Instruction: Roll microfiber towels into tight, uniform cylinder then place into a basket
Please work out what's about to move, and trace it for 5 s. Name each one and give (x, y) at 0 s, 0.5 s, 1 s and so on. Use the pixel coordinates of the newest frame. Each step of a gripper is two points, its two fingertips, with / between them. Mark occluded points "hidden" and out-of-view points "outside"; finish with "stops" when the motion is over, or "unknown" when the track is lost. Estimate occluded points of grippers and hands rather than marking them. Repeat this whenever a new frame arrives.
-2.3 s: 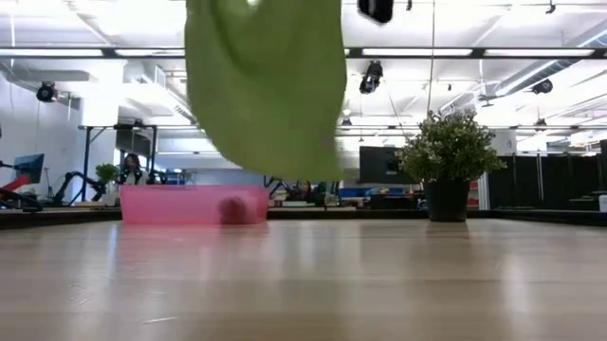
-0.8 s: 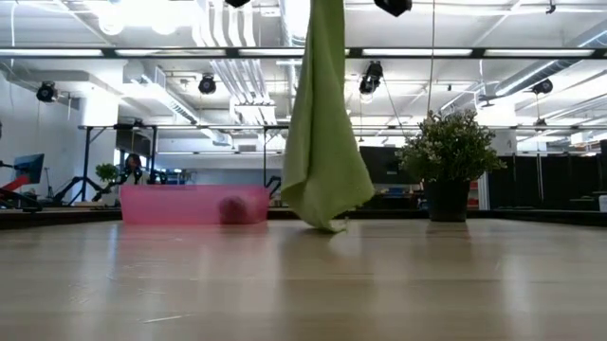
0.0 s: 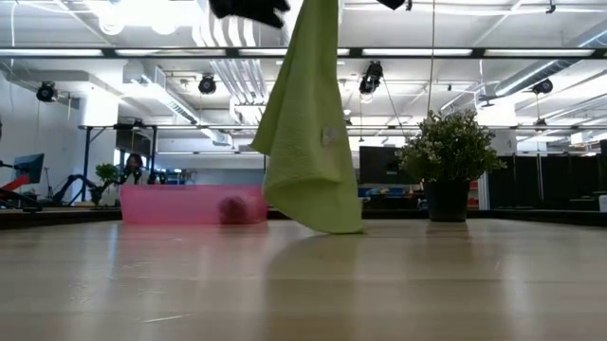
green microfiber towel: (312, 128) (305, 125) (301, 116) (302, 117) (303, 118) (303, 119) (303, 119) (303, 123) (305, 123) stops
robot's left gripper: (281, 27)/(288, 14) (258, 82)/(260, 73) (244, 112)/(243, 101) (245, 107)/(244, 98) (247, 109)/(250, 102) (256, 125)/(259, 121) (246, 127)/(248, 124) (245, 101)/(245, 101) (255, 95)/(256, 80) (262, 147)/(270, 130) (261, 124)/(267, 108)

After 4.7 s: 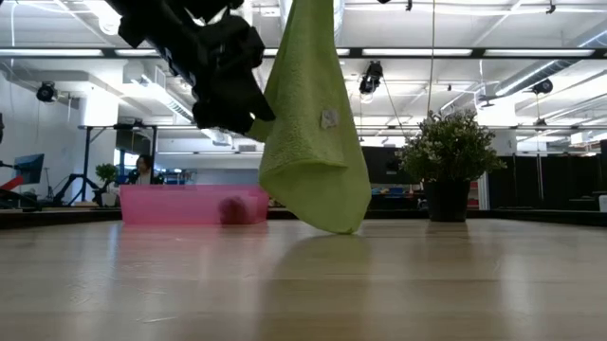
green microfiber towel: (311, 125) (308, 125) (307, 125) (306, 125) (305, 129) (302, 132) (294, 126) (294, 166) (303, 185) (330, 214) (325, 223)
robot's left gripper: (263, 139)/(271, 122) (259, 128)/(265, 113) (257, 138)/(264, 124) (264, 128)/(265, 125) (241, 105)/(241, 104) (214, 69)/(214, 69) (188, 50)/(188, 50) (139, 90)/(139, 90) (100, 111)/(100, 111) (193, 166)/(193, 166) (201, 188)/(201, 188)
robot's right gripper: outside outside outside outside outside (353, 31)/(354, 31) (377, 31)/(377, 31) (431, 89)/(431, 89) (474, 91)/(474, 91) (446, 186)/(446, 186) (423, 196)/(423, 196)

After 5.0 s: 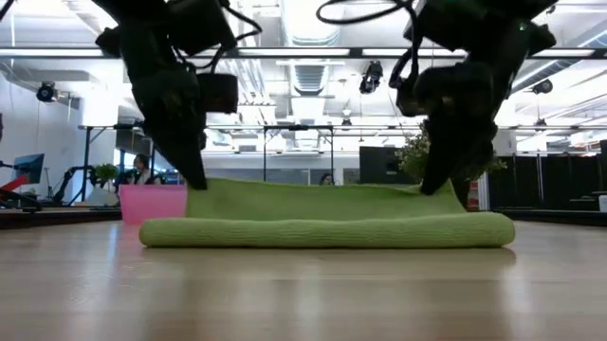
robot's left gripper: (201, 188)/(201, 188) (209, 196)/(209, 196) (215, 194)/(216, 194) (210, 196)/(215, 193) (213, 172)/(218, 159) (218, 143)/(215, 122) (188, 138)/(169, 116) (194, 155)/(167, 148) (167, 191)/(130, 191) (182, 226)/(151, 231) (220, 142)/(198, 135)
robot's right gripper: (423, 196)/(423, 196) (419, 202)/(419, 202) (412, 207)/(416, 210) (410, 206)/(420, 212) (399, 195)/(409, 196) (400, 189)/(409, 195) (396, 137)/(401, 151) (391, 91)/(400, 128) (330, 62)/(346, 96) (327, 104)/(356, 120) (390, 163)/(396, 166)

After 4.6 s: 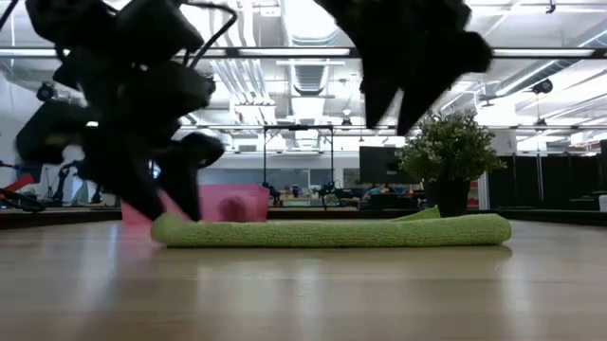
green microfiber towel: (329, 230) (329, 231) (328, 232) (326, 232) (312, 231) (303, 230) (301, 229) (301, 229) (301, 229) (301, 229) (291, 228)
robot's left gripper: (191, 221)/(162, 224) (216, 132)/(194, 122) (236, 158)/(233, 154) (244, 206)/(244, 206) (222, 212)/(222, 212) (248, 198)/(248, 198) (247, 111)/(247, 111) (179, 66)/(179, 66) (162, 76)/(162, 76) stops
robot's right gripper: (366, 130)/(393, 136) (400, 163)/(401, 163) (427, 212)/(427, 212) (434, 234)/(434, 234) (393, 234)/(393, 234) (365, 220)/(365, 220) (345, 111)/(348, 126) (284, 77)/(285, 89) (214, 210)/(221, 204) (220, 243)/(225, 232) (215, 229)/(216, 229)

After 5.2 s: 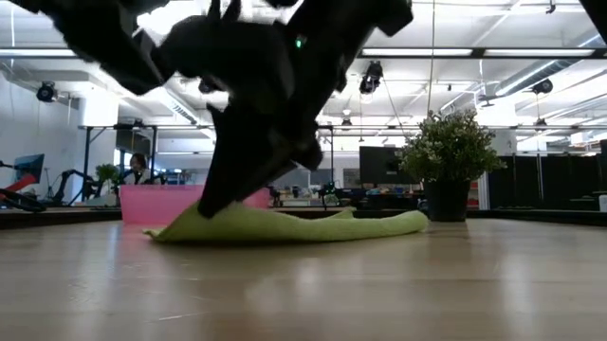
green microfiber towel: (285, 226) (278, 233) (279, 235) (282, 229) (282, 231) (287, 232) (291, 231) (251, 233) (223, 234) (216, 234) (218, 233)
robot's left gripper: (160, 85)/(160, 85) (154, 134)/(139, 127) (173, 140)/(136, 122) (187, 115)/(150, 93) (207, 157)/(168, 152) (216, 248)/(183, 247) (206, 252)/(189, 252) (136, 241)/(135, 241) (110, 228)/(110, 228) (120, 226)/(120, 226) (132, 221)/(132, 221)
robot's right gripper: (204, 208)/(204, 208) (230, 231)/(231, 231) (275, 232)/(275, 232) (303, 244)/(303, 245) (311, 256)/(312, 256) (311, 250)/(311, 250) (315, 236)/(316, 237) (345, 254)/(345, 255) (351, 240)/(370, 265) (298, 110)/(310, 134) (267, 141)/(286, 172)

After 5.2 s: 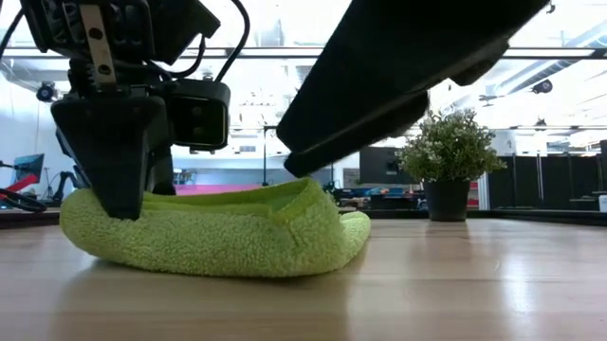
green microfiber towel: (218, 232) (220, 231) (224, 245) (220, 244) (211, 255) (210, 248) (210, 249) (211, 246) (212, 245) (216, 250) (216, 254)
robot's left gripper: (129, 222)/(129, 222) (139, 223)/(139, 223) (138, 233)/(138, 233) (123, 233)/(123, 233) (102, 246)/(102, 246) (98, 233)/(69, 218) (165, 86)/(133, 64) (116, 184)/(109, 185) (113, 180)/(101, 181) (107, 289)/(95, 293) (85, 285)/(71, 288)
robot's right gripper: (276, 145)/(283, 170) (298, 170)/(272, 166) (307, 262)/(289, 247) (324, 287)/(324, 286) (304, 296)/(304, 297) (362, 338)/(362, 338) (347, 329)/(347, 329) (311, 292)/(311, 292) (301, 272)/(302, 273) (287, 252)/(287, 253) (332, 121)/(339, 154)

